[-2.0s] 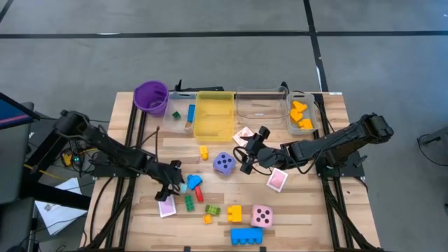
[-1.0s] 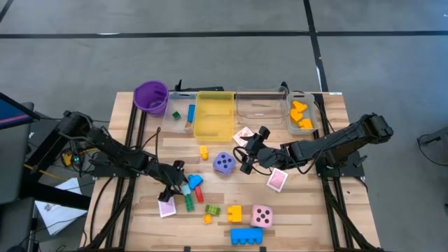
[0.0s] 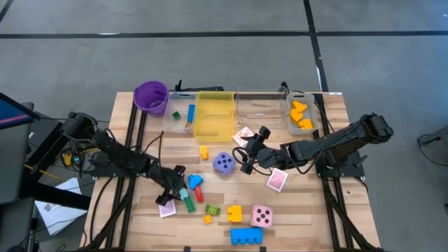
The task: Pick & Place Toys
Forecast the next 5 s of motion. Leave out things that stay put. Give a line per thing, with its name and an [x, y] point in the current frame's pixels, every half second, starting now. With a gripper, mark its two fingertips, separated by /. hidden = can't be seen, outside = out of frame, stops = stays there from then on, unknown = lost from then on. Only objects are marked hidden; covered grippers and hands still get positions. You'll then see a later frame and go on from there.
small light-blue brick: [183, 194] [183, 194] [186, 193] [191, 166] [182, 118] [178, 113] [182, 119] stops
robot's left gripper: [185, 190]/[179, 201] [185, 189]/[179, 199] [187, 188]/[183, 194] [194, 162]/[193, 169] [177, 113]/[183, 117] [175, 107]/[183, 112] [183, 137]/[187, 148] [176, 160]/[177, 171] [158, 165]/[164, 175] [148, 167]/[159, 172] [151, 168]/[162, 173]

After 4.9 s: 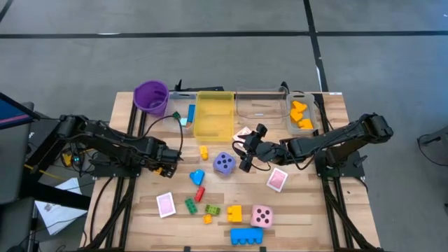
small orange brick: [158, 169] [158, 169] [158, 169] hidden hidden [181, 113] hidden hidden [174, 126] hidden hidden
robot's left gripper: [152, 168]/[163, 173] [154, 166]/[163, 170] [156, 167]/[163, 170] [159, 169]/[164, 172] [189, 142]/[193, 145] [178, 108]/[183, 110] [184, 108]/[194, 113] [204, 138]/[204, 152] [206, 143]/[200, 155] [206, 146]/[198, 156] [206, 147]/[197, 156]

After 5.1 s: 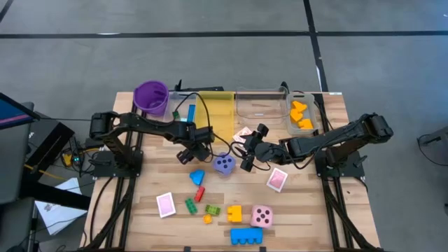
narrow yellow block: hidden hidden hidden hidden hidden [205, 108] [221, 107] [228, 122] [224, 142] [225, 152] [226, 158]
robot's left gripper: [207, 147]/[197, 156] [206, 148]/[197, 156] [203, 149]/[197, 157] [208, 150]/[206, 154] [207, 132]/[206, 137] [192, 108]/[194, 113] [226, 101]/[228, 106] [228, 121]/[228, 126] [227, 143]/[226, 147] [224, 150]/[224, 155] [226, 157]/[225, 161]
robot's right gripper: [235, 147]/[240, 137] [236, 148]/[240, 138] [236, 148]/[240, 139] [236, 148]/[241, 139] [236, 148]/[241, 139] [236, 148]/[240, 139] [235, 146]/[240, 137] [238, 144]/[242, 134] [233, 155]/[234, 144] [234, 159]/[233, 148] [232, 161]/[231, 150]

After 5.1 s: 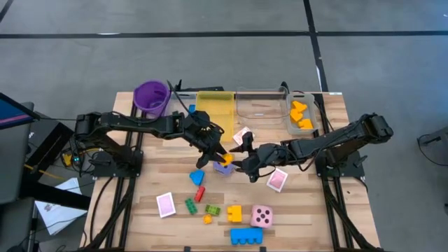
narrow yellow block: [226, 160] [228, 162] [231, 163] [232, 164] [232, 165] [235, 154] [252, 125] [290, 101] [296, 105] hidden hidden
robot's left gripper: [227, 156]/[226, 161] [229, 157]/[228, 161] [232, 159]/[230, 163] [232, 160]/[230, 164] [233, 157]/[231, 163] [224, 139]/[222, 147] [203, 101]/[205, 110] [200, 112]/[202, 120] [200, 105]/[203, 113] [200, 103]/[203, 111] [208, 126]/[208, 135]
robot's right gripper: [231, 162]/[229, 151] [231, 168]/[228, 157] [232, 169]/[228, 159] [232, 168]/[229, 159] [232, 167]/[230, 161] [232, 167]/[230, 160] [252, 125]/[256, 120] [297, 102]/[304, 101] [304, 109]/[314, 108] [280, 119]/[291, 112] [272, 155]/[279, 146]

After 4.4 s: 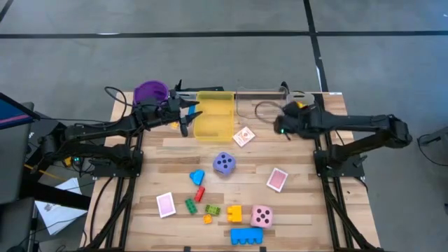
robot's left gripper: [200, 103]/[203, 111] [206, 118]/[206, 127] [215, 149]/[216, 158] [203, 163]/[206, 172] [198, 169]/[197, 182] [198, 167]/[194, 182] [201, 167]/[197, 181] [204, 164]/[201, 179] stops
robot's right gripper: [285, 115]/[296, 109] [272, 151]/[280, 142] [267, 154]/[274, 145] [265, 151]/[273, 142] stops

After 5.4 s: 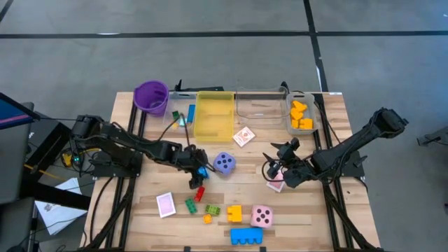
blue sloped block: [202, 172] [202, 172] [202, 172] [202, 172] [203, 173] [203, 174] [204, 174] [204, 174] [204, 174] [204, 173] [208, 163]
robot's left gripper: [204, 164]/[207, 177] [203, 163]/[206, 176] [202, 162]/[205, 179] [202, 159]/[207, 176] [203, 160]/[207, 177] [202, 163]/[207, 179] [202, 163]/[207, 179] [202, 164]/[206, 179] [202, 165]/[206, 177] [204, 165]/[207, 176] [210, 154]/[212, 166]

